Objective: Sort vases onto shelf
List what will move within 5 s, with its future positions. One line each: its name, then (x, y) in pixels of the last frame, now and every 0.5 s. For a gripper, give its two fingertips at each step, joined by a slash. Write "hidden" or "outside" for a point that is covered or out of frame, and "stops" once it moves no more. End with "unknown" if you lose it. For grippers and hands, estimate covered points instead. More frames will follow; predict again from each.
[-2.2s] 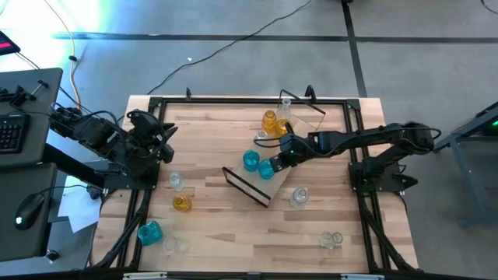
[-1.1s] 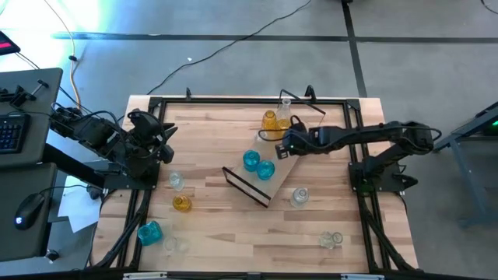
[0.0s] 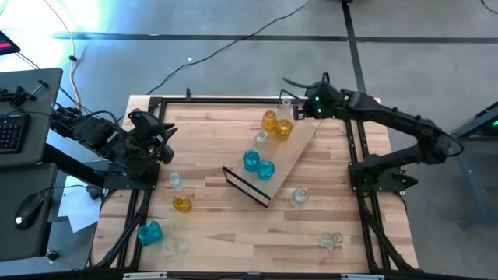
robot's left gripper: (175, 125)/(178, 127) (176, 125)/(178, 128) (176, 126)/(178, 129) (177, 128)/(179, 131) (181, 129)/(183, 133) (181, 130)/(183, 133) (181, 131)/(183, 134) stops
robot's right gripper: (303, 109)/(303, 109) (296, 109)/(296, 109) (300, 111)/(300, 111) (304, 132)/(304, 132) (308, 180)/(310, 179) (298, 204)/(305, 197) (299, 199)/(307, 192) (300, 199)/(307, 192) (296, 200)/(303, 193) (296, 197)/(303, 190) (299, 196)/(302, 193)

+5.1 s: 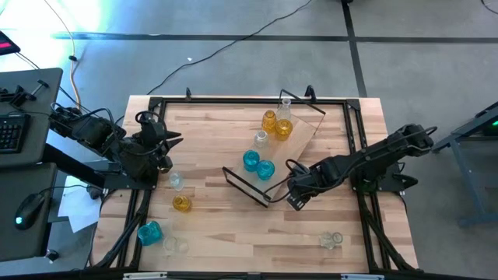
robot's right gripper: (299, 196)/(302, 193) (307, 192)/(310, 189) (310, 172)/(313, 168) (308, 144)/(311, 141) (312, 124)/(315, 121) (311, 118)/(314, 116) (307, 117)/(311, 114) (302, 118)/(305, 115) (298, 117)/(301, 114) stops

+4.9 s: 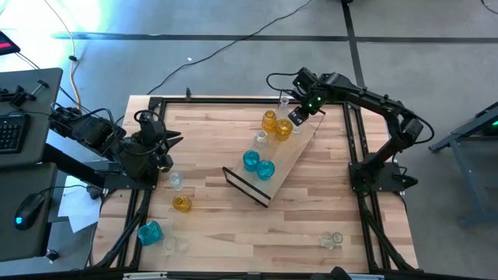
robot's left gripper: (182, 134)/(183, 137) (182, 134)/(183, 137) (182, 134)/(183, 137) (182, 134)/(183, 137) (180, 117)/(183, 119) (182, 118)/(185, 120) (183, 119)/(185, 122) (183, 120)/(186, 122) (184, 122)/(186, 125) (185, 125)/(187, 127) (174, 158)/(176, 161)
robot's right gripper: (297, 118)/(302, 114) (295, 116)/(299, 113) (293, 108)/(298, 104) (298, 122)/(303, 117) (304, 149)/(310, 145) (301, 167)/(307, 164) (295, 167)/(301, 164) (294, 167)/(300, 164) (294, 167)/(300, 164) (274, 142)/(281, 140) (276, 140)/(282, 137)

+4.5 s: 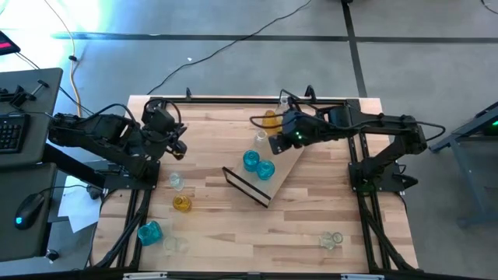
robot's left gripper: (185, 125)/(187, 127) (174, 158)/(176, 161) (170, 182)/(170, 185) (172, 195)/(172, 198) (172, 197)/(172, 201) (178, 203)/(178, 208) stops
robot's right gripper: (274, 142)/(281, 140) (276, 140)/(282, 137) (273, 148)/(279, 143) (274, 154)/(278, 149) (274, 154)/(278, 149) (274, 155)/(278, 150) (274, 155)/(279, 150) (274, 157)/(279, 151) stops

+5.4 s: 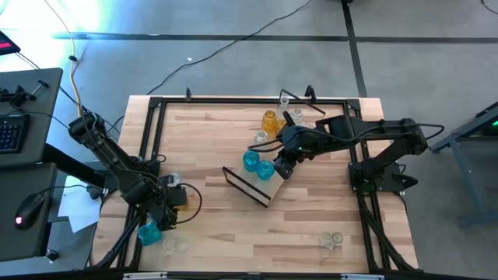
small amber glass vase: (182, 204) (182, 204) (181, 205) (181, 207) (185, 194) (189, 179) (195, 160) (219, 136) (251, 127) (273, 129) (281, 139)
robot's left gripper: (178, 200)/(178, 209) (178, 202)/(178, 211) (180, 203)/(181, 212) (180, 207)/(180, 209) (180, 204)/(180, 205) (181, 187)/(181, 189) (190, 161)/(190, 163) (213, 127)/(214, 129) (243, 123)/(243, 125) (271, 128)/(271, 130) (275, 139)/(275, 141)
robot's right gripper: (275, 161)/(279, 155) (275, 161)/(279, 155) (275, 161)/(279, 155) (275, 161)/(279, 155) (275, 161)/(279, 155) (275, 161)/(279, 155) (275, 161)/(279, 155) (276, 161)/(280, 155) (307, 168)/(312, 161) (319, 178)/(324, 172) (323, 181)/(328, 175)

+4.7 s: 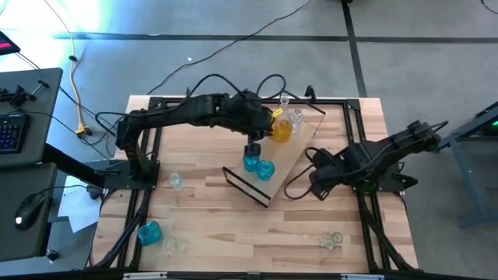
small amber glass vase: (280, 131) (282, 144) (284, 145) (284, 147) (281, 150) (278, 151) (276, 150) stops
robot's left gripper: (272, 132)/(272, 134) (276, 143)/(275, 145) (281, 146)/(281, 148) (280, 144)/(280, 146) (279, 149)/(278, 151) (276, 150)/(276, 151) (274, 148)/(274, 150) (275, 149)/(275, 151) (275, 149)/(275, 153) (279, 148)/(279, 152) (283, 134)/(282, 139)
robot's right gripper: (322, 181)/(327, 175) (323, 181)/(328, 175) (322, 181)/(327, 175) (321, 180)/(326, 175) (320, 181)/(325, 175) (320, 181)/(325, 175) (320, 181)/(325, 175) (319, 181)/(324, 175) (319, 181)/(324, 175) (319, 181)/(324, 175) (306, 173)/(311, 168)

